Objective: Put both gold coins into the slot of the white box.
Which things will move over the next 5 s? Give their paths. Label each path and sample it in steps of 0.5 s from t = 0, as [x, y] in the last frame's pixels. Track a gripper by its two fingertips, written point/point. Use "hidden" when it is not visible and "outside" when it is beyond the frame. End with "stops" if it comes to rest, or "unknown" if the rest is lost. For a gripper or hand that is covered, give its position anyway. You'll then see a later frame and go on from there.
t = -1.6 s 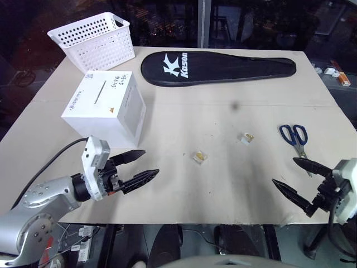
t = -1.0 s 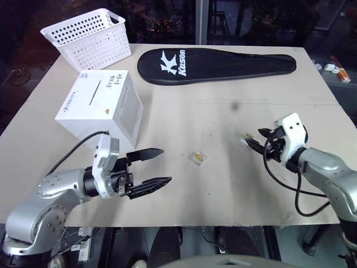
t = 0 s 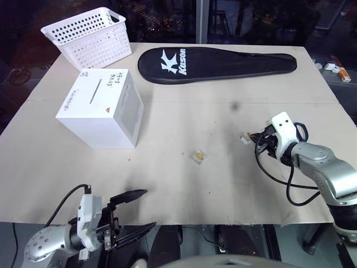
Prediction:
gold coin: [250, 135] [241, 131] [231, 128] [224, 125] [220, 127] [217, 129] [212, 129] [207, 129] [215, 133] [218, 128] [217, 124]
left gripper: [148, 190]/[157, 223] [174, 163]/[181, 186] [201, 136]/[205, 149] [221, 114]/[224, 120] [213, 123]/[215, 129] [207, 129]/[208, 135] [208, 122]/[208, 128] [208, 114]/[209, 120] [211, 116]/[212, 122] [212, 121]/[213, 127] [211, 125]/[212, 131]
right gripper: [252, 134]/[249, 136] [242, 130]/[240, 133] [233, 125]/[230, 129] [227, 122]/[224, 126] [224, 124]/[222, 129] [221, 126]/[219, 131] [216, 126]/[214, 131] [211, 126]/[209, 131] [219, 130]/[216, 135] [223, 125]/[220, 130] [221, 121]/[218, 126]

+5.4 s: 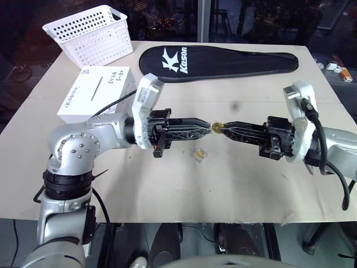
gold coin: [218, 128] [215, 130] [211, 130] [206, 119] [183, 104] [138, 93] [94, 83] hidden hidden hidden hidden
left gripper: [211, 125]/[212, 131] [210, 125]/[211, 131] [210, 125]/[211, 131] [204, 117]/[206, 121] [181, 102]/[183, 105] [137, 91]/[139, 94] [94, 80]/[95, 83] [117, 94]/[121, 104] [147, 110]/[155, 130] [163, 131]/[172, 160] [158, 138]/[165, 167]
right gripper: [222, 125]/[220, 130] [219, 127]/[217, 132] [215, 127]/[212, 131] [217, 118]/[210, 131] [219, 107]/[207, 134] [214, 97]/[202, 127] [208, 87]/[196, 121] [208, 102]/[197, 130] [208, 121]/[197, 142] [208, 136]/[197, 152] [205, 143]/[198, 153]

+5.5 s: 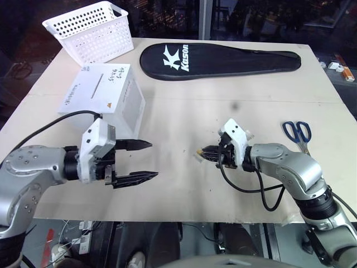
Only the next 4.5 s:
gold coin: [200, 152] [202, 150] [200, 141] [193, 134] [193, 134] [193, 133] [193, 130] [156, 108] [117, 93] [95, 83]
left gripper: [153, 145]/[158, 173] [155, 143]/[161, 170] [168, 135]/[173, 155] [185, 130]/[189, 139] [190, 128]/[194, 137] [192, 128]/[196, 135] [190, 128]/[194, 131] [154, 106]/[156, 109] [116, 91]/[118, 93] [95, 82]/[96, 84]
right gripper: [202, 149]/[199, 154] [204, 147]/[202, 150] [202, 138]/[201, 141] [197, 131]/[196, 135] [197, 131]/[196, 136] [198, 130]/[195, 137] [199, 127]/[195, 140] [206, 108]/[198, 133] [210, 90]/[200, 122] [213, 80]/[201, 117]

